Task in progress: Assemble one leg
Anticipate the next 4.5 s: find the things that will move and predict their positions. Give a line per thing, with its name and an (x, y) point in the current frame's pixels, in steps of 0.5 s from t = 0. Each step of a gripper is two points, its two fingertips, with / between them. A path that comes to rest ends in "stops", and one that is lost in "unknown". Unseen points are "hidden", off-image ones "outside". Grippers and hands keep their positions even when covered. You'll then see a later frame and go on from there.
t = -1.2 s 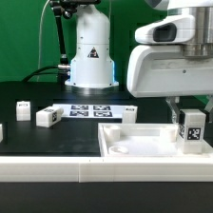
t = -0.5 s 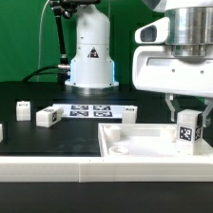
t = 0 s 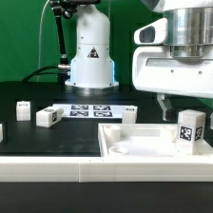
white table leg with tags: (191, 132) (191, 132) (191, 132) (191, 132) (191, 132) (189, 132) (189, 132) (187, 132) (181, 132) (180, 132)
white square tabletop: (153, 142) (153, 142) (153, 142) (153, 142) (153, 142) (152, 142) (152, 142) (151, 142) (147, 140) (146, 140)
gripper: (178, 121)/(203, 126) (171, 122)/outside (171, 124)/(210, 122) (176, 125)/(208, 120) (178, 126)/(201, 121) (182, 124)/(196, 122) (179, 124)/(198, 123) (178, 123)/(198, 125) (170, 122)/(193, 125) (162, 120)/(202, 127)

